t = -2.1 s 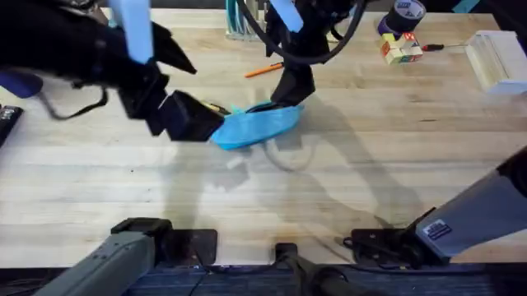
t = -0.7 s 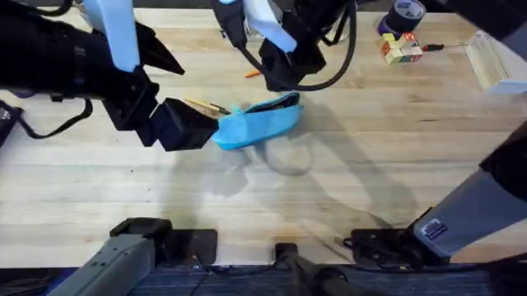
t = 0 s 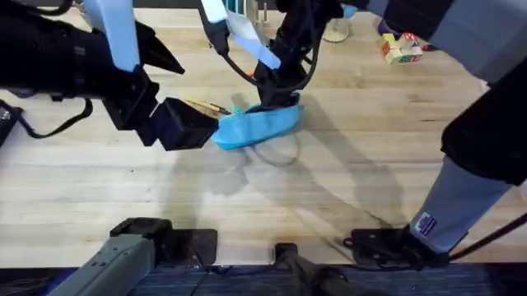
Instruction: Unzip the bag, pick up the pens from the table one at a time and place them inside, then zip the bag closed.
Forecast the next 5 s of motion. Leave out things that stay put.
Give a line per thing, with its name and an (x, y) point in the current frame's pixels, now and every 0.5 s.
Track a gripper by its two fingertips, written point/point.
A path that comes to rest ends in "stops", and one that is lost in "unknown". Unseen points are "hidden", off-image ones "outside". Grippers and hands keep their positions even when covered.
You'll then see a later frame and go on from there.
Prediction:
robot's right gripper: (260, 105)/(260, 105) (259, 114)/(259, 114) (260, 121)/(256, 110) (263, 129)/(252, 100) (259, 121)/(250, 89) (260, 76)/(261, 40) (272, 63)/(281, 31) (267, 77)/(276, 51) (262, 82)/(275, 61) (261, 81)/(274, 60) (268, 71)/(269, 71)

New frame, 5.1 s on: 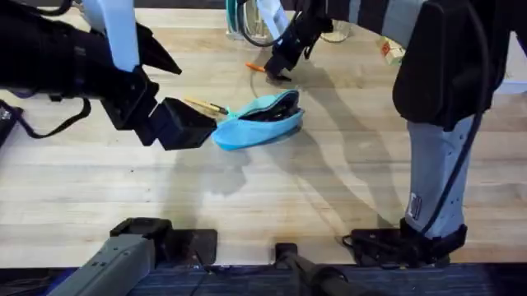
orange pen: (268, 72) (272, 75) (281, 67) (298, 89) (294, 100) (284, 109) (277, 117) (273, 121) stops
robot's left gripper: (183, 71)/(215, 115) (183, 71)/(215, 115) (183, 71)/(215, 115) (183, 71)/(215, 115) (183, 71)/(215, 115) (183, 71)/(215, 115) (183, 71)/(215, 115) (183, 71)/(215, 115) (183, 71)/(215, 115) (159, 53)/(204, 84) (154, 78)/(201, 68)
robot's right gripper: (268, 71)/(268, 71) (271, 76)/(271, 76) (280, 62)/(280, 62) (308, 90)/(308, 90) (302, 96)/(302, 96) (285, 106)/(285, 106) (263, 124)/(263, 124) (272, 138)/(252, 110) (275, 128)/(257, 97) (285, 96)/(277, 58) (284, 91)/(278, 52)

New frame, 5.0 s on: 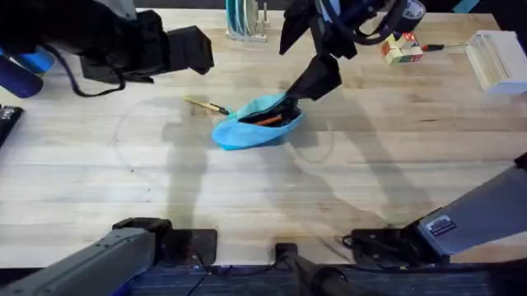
yellow pen with black tip: (207, 106) (207, 106) (207, 106) (207, 106) (207, 106) (207, 105) (206, 98) (198, 69) (199, 50) (230, 51) (249, 60)
robot's left gripper: (154, 78)/(201, 68) (171, 88)/(207, 66) (178, 100)/(204, 71) (186, 110)/(207, 83) (191, 114)/(209, 92) (202, 101)/(203, 99) (201, 99)/(201, 99) (189, 59)/(189, 58) (193, 25)/(193, 25) (242, 30)/(243, 30) (256, 45)/(256, 45)
robot's right gripper: (284, 91)/(278, 52) (284, 90)/(279, 52) (285, 92)/(279, 54) (289, 99)/(283, 62) (289, 98)/(283, 61) (289, 99)/(283, 62) (291, 101)/(285, 64) (300, 95)/(292, 51) (317, 99)/(309, 49) (339, 108)/(338, 59) (388, 96)/(401, 40)

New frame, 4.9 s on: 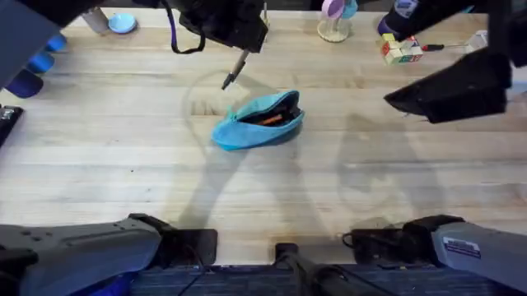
yellow pen with black tip: (243, 59) (273, 63) (283, 88) (285, 109) (271, 117) (268, 118) stops
robot's left gripper: (252, 44)/(252, 44) (281, 55)/(281, 55) (300, 91)/(300, 91) (296, 107)/(296, 107) (273, 115)/(273, 115) (261, 112)/(268, 122) (254, 97)/(274, 127) (242, 71)/(268, 106) (195, 54)/(229, 85) (185, 49)/(220, 78) (169, 54)/(197, 86)
robot's right gripper: (384, 93)/(396, 36) (371, 114)/(385, 66) (361, 134)/(375, 89) (359, 131)/(373, 87) (357, 127)/(372, 83) (357, 124)/(372, 79) (356, 120)/(371, 74) (352, 119)/(366, 73) (349, 105)/(364, 57) (327, 106)/(334, 65) (298, 90)/(312, 58)

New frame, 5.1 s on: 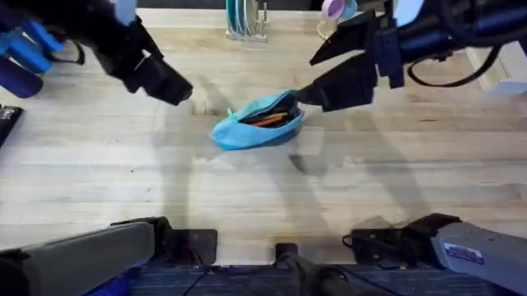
robot's left gripper: (166, 56)/(192, 89) (178, 76)/(195, 112) (182, 85)/(195, 124) (192, 89)/(201, 128) (197, 102)/(203, 136) (201, 110)/(206, 140) stops
robot's right gripper: (294, 89)/(310, 58) (283, 72)/(306, 43) (276, 78)/(298, 58) (275, 75)/(301, 68) (267, 78)/(297, 71) (245, 96)/(282, 78) (218, 111)/(254, 90) (214, 107)/(251, 86) (210, 112)/(245, 97) (218, 118)/(243, 108) (236, 110)/(236, 110)

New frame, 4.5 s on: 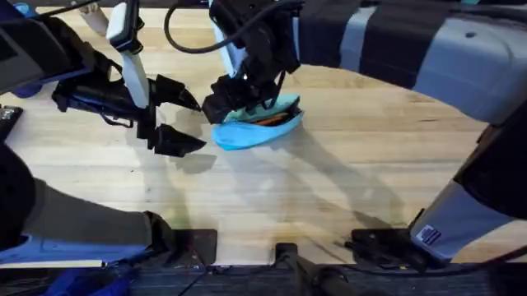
robot's left gripper: (202, 110)/(206, 139) (202, 110)/(206, 139) (202, 110)/(206, 140) (202, 109)/(206, 140) (204, 108)/(209, 138) (220, 107)/(222, 138) (229, 115)/(229, 127) (230, 119)/(230, 120) (230, 119)/(230, 119) (230, 119)/(230, 119) (230, 104)/(231, 133)
robot's right gripper: (218, 118)/(243, 108) (236, 110)/(236, 110) (236, 109)/(236, 109) (225, 94)/(225, 94) (225, 94)/(225, 94) (225, 94)/(225, 94) (225, 94)/(225, 94) (270, 82)/(270, 82) (317, 66)/(317, 66) (284, 67)/(310, 63) (264, 60)/(303, 51)

